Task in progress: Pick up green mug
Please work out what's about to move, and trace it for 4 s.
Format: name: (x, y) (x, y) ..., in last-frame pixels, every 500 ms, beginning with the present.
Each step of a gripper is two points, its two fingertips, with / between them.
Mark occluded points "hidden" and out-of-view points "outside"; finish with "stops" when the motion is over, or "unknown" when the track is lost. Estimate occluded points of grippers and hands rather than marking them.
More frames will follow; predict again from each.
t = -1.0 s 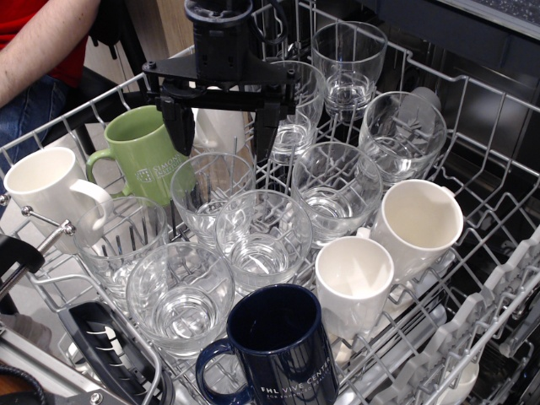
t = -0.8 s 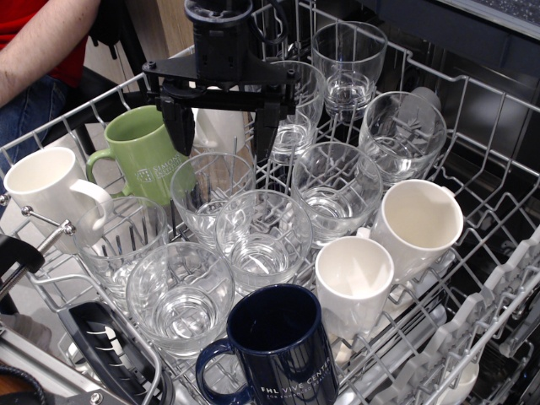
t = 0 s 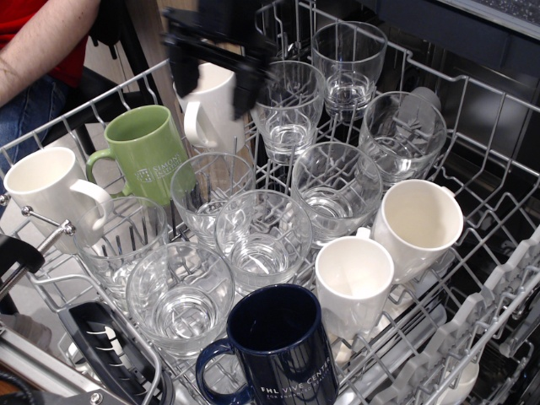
black robot gripper: (183, 97)/(238, 118) (155, 86)/(199, 100) (136, 83)/(177, 98) (129, 104)/(169, 120) (127, 125)/(167, 141) (144, 149)/(180, 165) (165, 162)/(185, 171) (168, 157)/(183, 164) (163, 143)/(179, 149)

